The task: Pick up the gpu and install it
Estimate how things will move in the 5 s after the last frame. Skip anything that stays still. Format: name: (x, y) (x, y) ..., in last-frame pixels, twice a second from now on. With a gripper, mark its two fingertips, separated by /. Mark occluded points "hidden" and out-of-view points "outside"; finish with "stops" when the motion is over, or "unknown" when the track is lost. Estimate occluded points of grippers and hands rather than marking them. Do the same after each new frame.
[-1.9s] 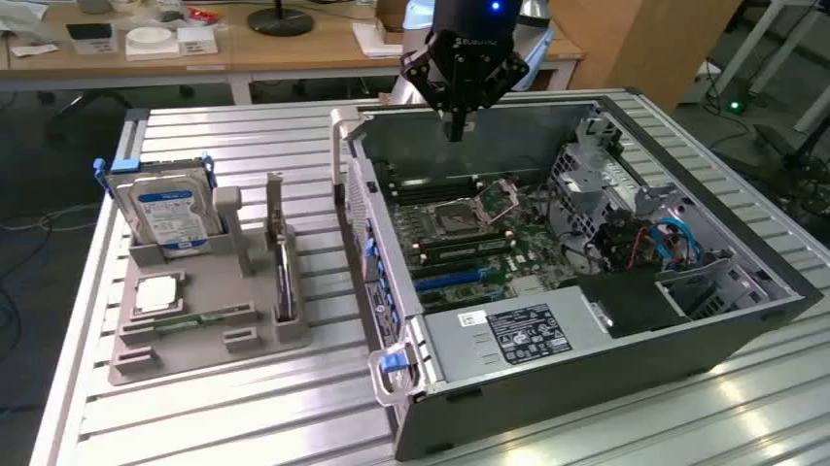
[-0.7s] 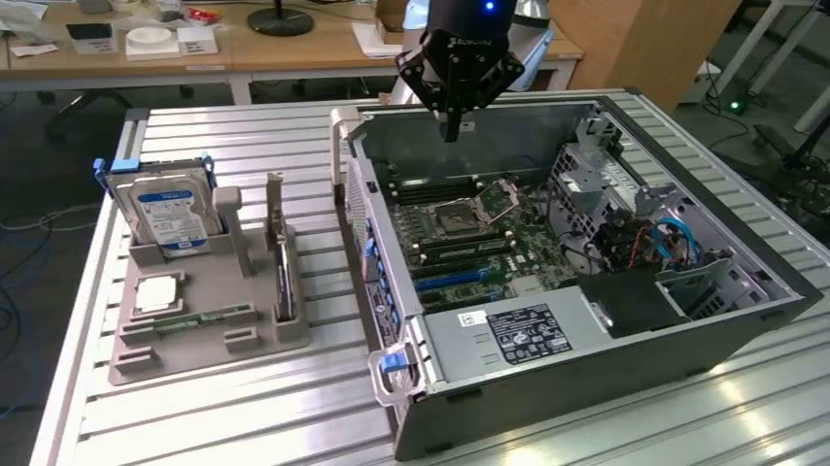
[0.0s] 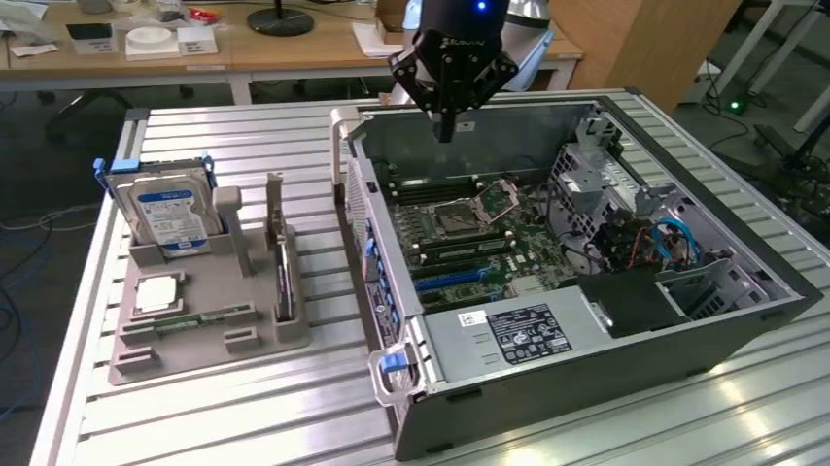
gripper: (441, 139)/(441, 139) (438, 139)/(438, 139) (435, 139)/(435, 139) (432, 140)/(432, 140) (429, 140)/(429, 140) (426, 140)/(426, 140) (423, 141)/(423, 141) (420, 141)/(420, 141) (416, 142)/(416, 142) (413, 142)/(412, 142) (409, 142)/(409, 142)

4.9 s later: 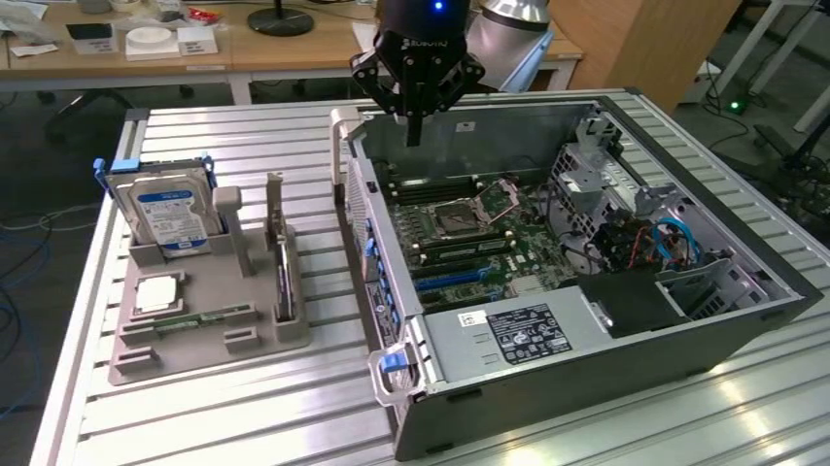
gripper: (410, 142)/(410, 142) (407, 143)/(407, 143) (403, 143)/(403, 143) (401, 143)/(400, 143) (396, 144)/(396, 144) (392, 145)/(392, 145) (388, 145)/(388, 145) (385, 145)/(385, 145) (382, 146)/(382, 146) (379, 146)/(378, 146) (375, 147)/(375, 147)

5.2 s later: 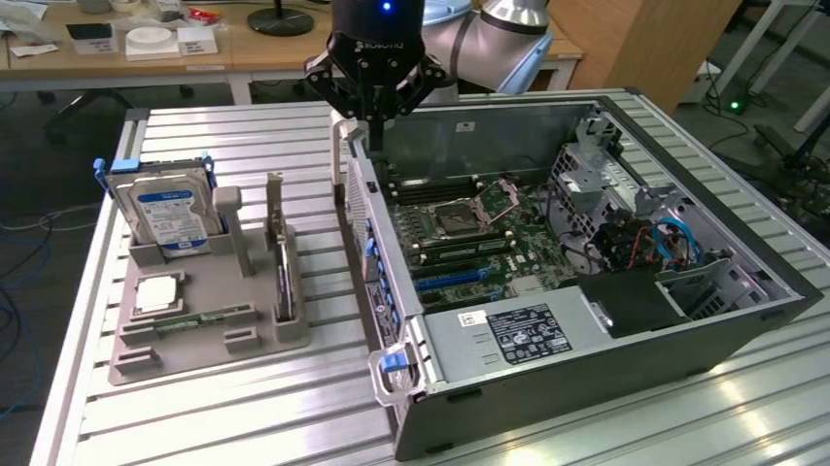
gripper: (373, 147)/(373, 147) (369, 148)/(369, 148) (366, 148)/(365, 148) (362, 149)/(361, 149) (357, 150)/(357, 150) (352, 150)/(352, 150) (345, 151)/(345, 151) (339, 152)/(339, 152) (332, 153)/(332, 153) (326, 154)/(326, 154) (319, 155)/(319, 155)

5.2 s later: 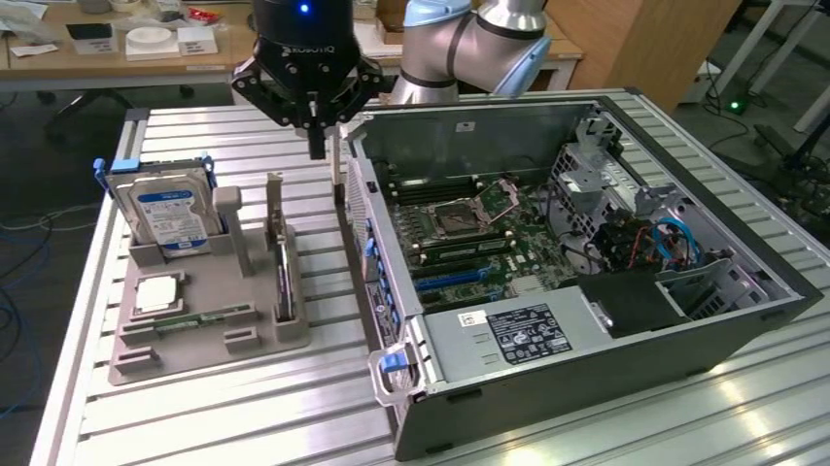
gripper: (317, 155)/(316, 155) (310, 156)/(310, 156) (303, 157)/(303, 157) (297, 158)/(297, 158) (291, 159)/(291, 159) (285, 160)/(285, 160) (279, 161)/(278, 161) (272, 161)/(272, 161) (265, 162)/(265, 162) stops

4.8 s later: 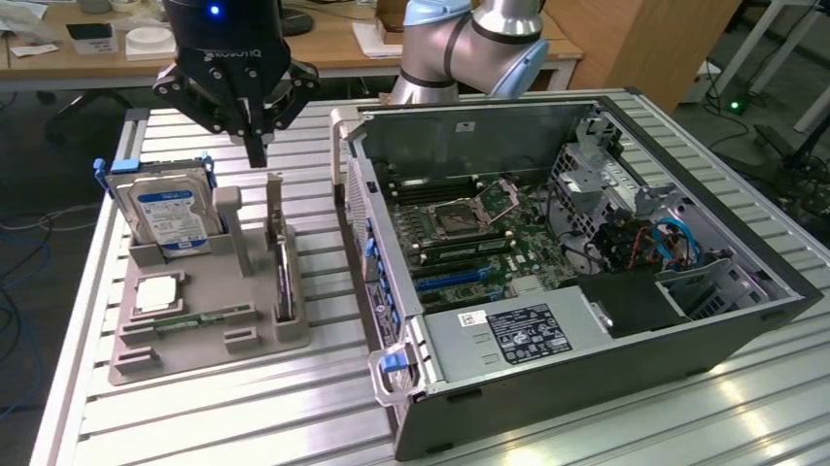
gripper: (259, 163)/(259, 163) (259, 163)/(259, 163) (259, 163)/(259, 163) (270, 163)/(248, 164) (279, 161)/(238, 163) (288, 158)/(228, 162) (290, 156)/(225, 161) (290, 156)/(224, 164) (289, 157)/(224, 168) stops

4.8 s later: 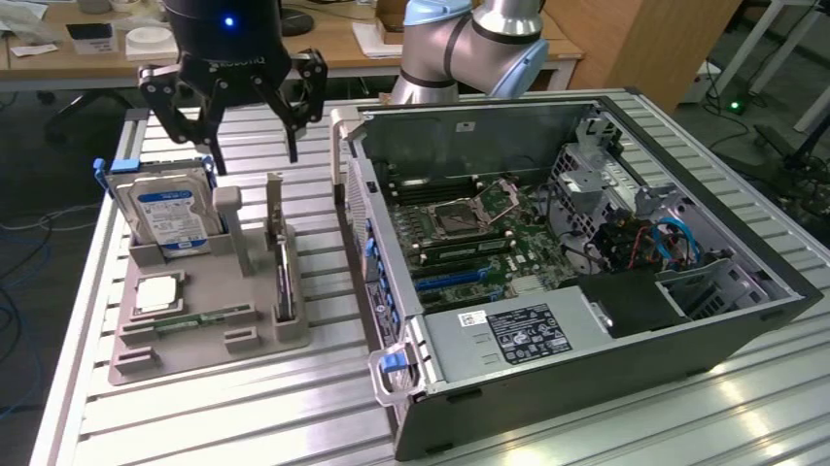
gripper: (289, 159)/(225, 170) (289, 161)/(225, 172) (290, 164)/(226, 175) (290, 167)/(227, 179) (290, 171)/(228, 183) (291, 176)/(230, 187) (292, 180)/(231, 191) (292, 187)/(232, 198) (294, 190)/(233, 200) (294, 194)/(234, 203) (296, 198)/(236, 206)

